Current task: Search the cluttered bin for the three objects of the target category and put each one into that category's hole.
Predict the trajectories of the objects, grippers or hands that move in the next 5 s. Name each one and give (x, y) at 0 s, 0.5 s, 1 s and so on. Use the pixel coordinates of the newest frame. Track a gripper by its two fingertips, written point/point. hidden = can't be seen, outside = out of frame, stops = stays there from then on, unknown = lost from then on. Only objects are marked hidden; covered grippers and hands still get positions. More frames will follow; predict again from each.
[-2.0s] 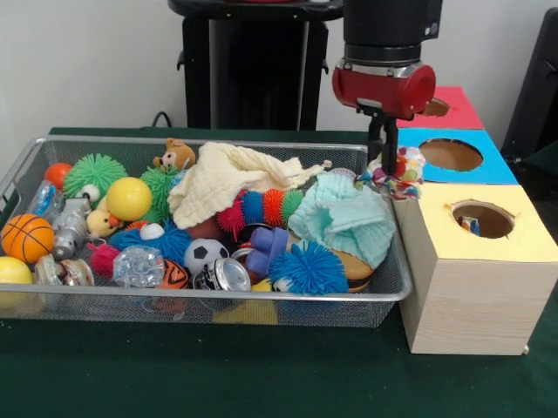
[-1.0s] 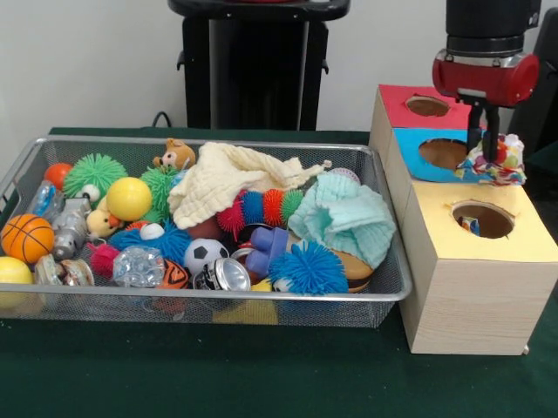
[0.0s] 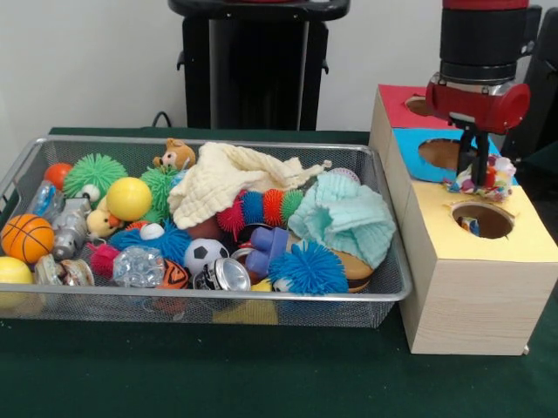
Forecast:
crumpled multicoloured paper: (484, 179) (422, 184) (395, 208) (406, 211) (403, 194) (401, 185) (406, 186) (412, 187) (439, 187) (487, 200) (525, 212)
gripper: (481, 175)/(480, 175) (437, 179)/(436, 179) (383, 191)/(383, 191) (387, 210)/(387, 210) (388, 200)/(388, 199) (380, 179)/(380, 179) (383, 178)/(383, 178) (387, 179)/(387, 179) (397, 181)/(397, 181) (438, 183)/(438, 183) (484, 195)/(484, 195)

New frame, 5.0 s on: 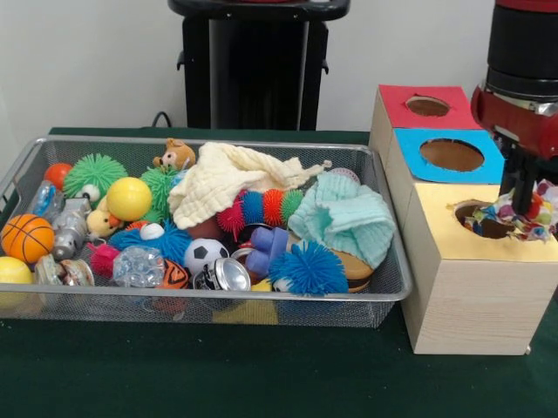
crumpled multicoloured paper: (525, 212) (540, 227) (541, 264) (549, 291) (556, 278) (556, 224) (525, 224) (451, 241) (427, 213) (476, 171) (537, 200)
gripper: (501, 202)/(501, 202) (524, 219)/(524, 218) (517, 255)/(517, 255) (534, 283)/(534, 283) (556, 267)/(556, 267) outside (509, 204)/(509, 204) (406, 231)/(406, 231) (378, 200)/(378, 200) (421, 142)/(421, 142) (505, 170)/(505, 170)

